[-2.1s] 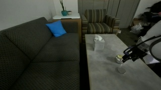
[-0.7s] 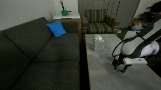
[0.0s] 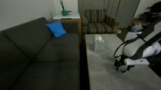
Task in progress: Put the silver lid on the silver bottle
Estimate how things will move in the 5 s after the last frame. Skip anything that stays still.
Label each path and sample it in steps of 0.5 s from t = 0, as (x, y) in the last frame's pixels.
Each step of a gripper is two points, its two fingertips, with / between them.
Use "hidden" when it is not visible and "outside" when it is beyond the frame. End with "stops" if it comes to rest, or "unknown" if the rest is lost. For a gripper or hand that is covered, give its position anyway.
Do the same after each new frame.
silver lid: (122, 70) (122, 71) (122, 70) (123, 70) (125, 70) (129, 70) (134, 64) (138, 55) (139, 51) (141, 48) (140, 45)
gripper: (127, 70)/(117, 70) (124, 69)/(117, 70) (124, 69)/(117, 69) (124, 67)/(117, 68) (126, 68)/(119, 69) (131, 68)/(123, 69) (138, 62)/(129, 63) (142, 51)/(132, 52) (143, 48)/(133, 49) (142, 47)/(134, 49) (144, 40)/(136, 42)

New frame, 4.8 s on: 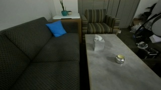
silver lid: (142, 45) (136, 45) (129, 46) (126, 50) (124, 53) (124, 54) (124, 55) (123, 55) (120, 54) (120, 54) (119, 53)
gripper: (145, 43)/(136, 45) (138, 40)/(130, 42) (131, 45)/(124, 47) (128, 49)/(121, 50) (125, 52)/(120, 53) (125, 53)/(120, 55) (126, 54)/(120, 55) (124, 53)/(118, 54) (123, 54)/(117, 54) (122, 54)/(117, 54) (120, 52)/(115, 53)

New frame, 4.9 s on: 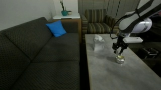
silver lid: (119, 53) (120, 54) (121, 56) stops
gripper: (121, 52)/(115, 53) (122, 53)/(115, 53) (124, 54)/(117, 54) stops

